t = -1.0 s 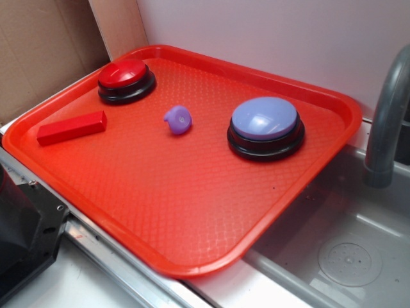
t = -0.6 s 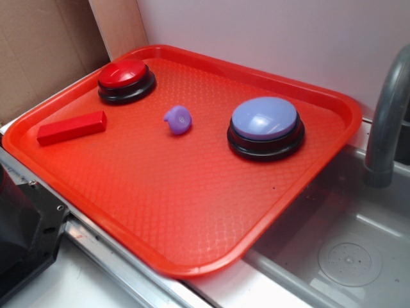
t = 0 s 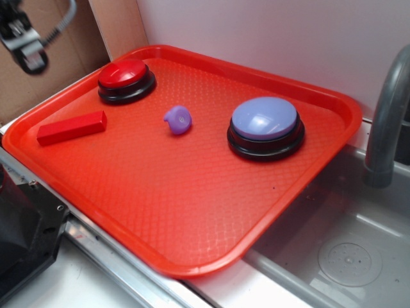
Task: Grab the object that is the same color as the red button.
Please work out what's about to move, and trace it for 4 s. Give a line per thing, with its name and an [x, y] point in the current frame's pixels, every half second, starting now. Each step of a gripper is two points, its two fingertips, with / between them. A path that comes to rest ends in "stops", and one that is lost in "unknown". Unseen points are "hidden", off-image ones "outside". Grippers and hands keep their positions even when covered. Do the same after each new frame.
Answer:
red rectangular block: [72, 128] [72, 128] [72, 128] [72, 128] [72, 128] [73, 127] [71, 121] [77, 75] [101, 17]
robot's right gripper: [32, 52]/[47, 69] [68, 87]/[73, 114] [46, 103]/[47, 130] [41, 106]/[43, 132] [57, 119]/[58, 143] [80, 124]/[81, 148] [79, 126]/[81, 145] [69, 82]/[75, 105] [104, 12]/[115, 29]

